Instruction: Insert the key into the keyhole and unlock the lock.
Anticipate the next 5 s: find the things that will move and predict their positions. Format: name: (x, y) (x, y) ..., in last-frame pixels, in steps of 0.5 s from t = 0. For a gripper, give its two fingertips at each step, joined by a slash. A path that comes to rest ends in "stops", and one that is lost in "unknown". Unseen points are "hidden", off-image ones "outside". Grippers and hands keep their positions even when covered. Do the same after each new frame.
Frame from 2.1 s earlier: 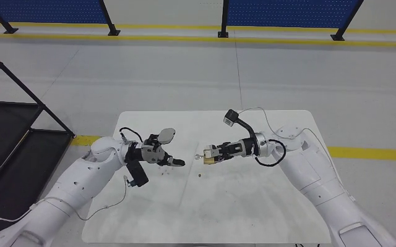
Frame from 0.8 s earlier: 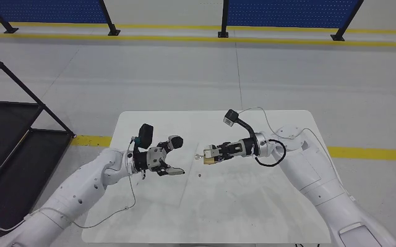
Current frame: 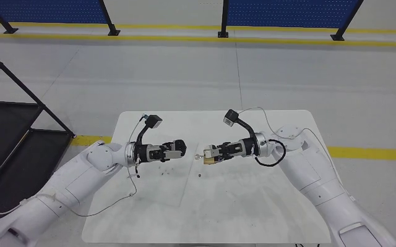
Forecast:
robot's left gripper: (185, 147)/(180, 154) (190, 155)/(179, 160) (194, 155)/(190, 157) (197, 157)/(194, 158) (199, 156)/(197, 156) (199, 154)/(199, 154) (199, 155)/(199, 155) stops

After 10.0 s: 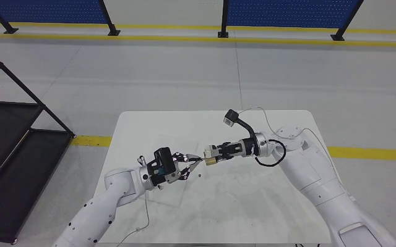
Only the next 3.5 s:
brass padlock: (213, 157) (213, 157) (213, 157) (211, 160) (211, 163) (214, 167) (215, 169) (212, 171)
silver key: (202, 159) (202, 158) (202, 158) (202, 161) (205, 163) (209, 164) stops
robot's left gripper: (202, 158)/(202, 158) (198, 153)/(202, 163) (157, 134)/(175, 172) (144, 131)/(163, 167) stops
robot's right gripper: (205, 156)/(205, 156) (205, 156)/(205, 156) (205, 156)/(205, 156) (205, 156)/(205, 156) (205, 162)/(206, 162) (210, 164)/(211, 164) (212, 164)/(215, 165) (202, 145)/(227, 151)

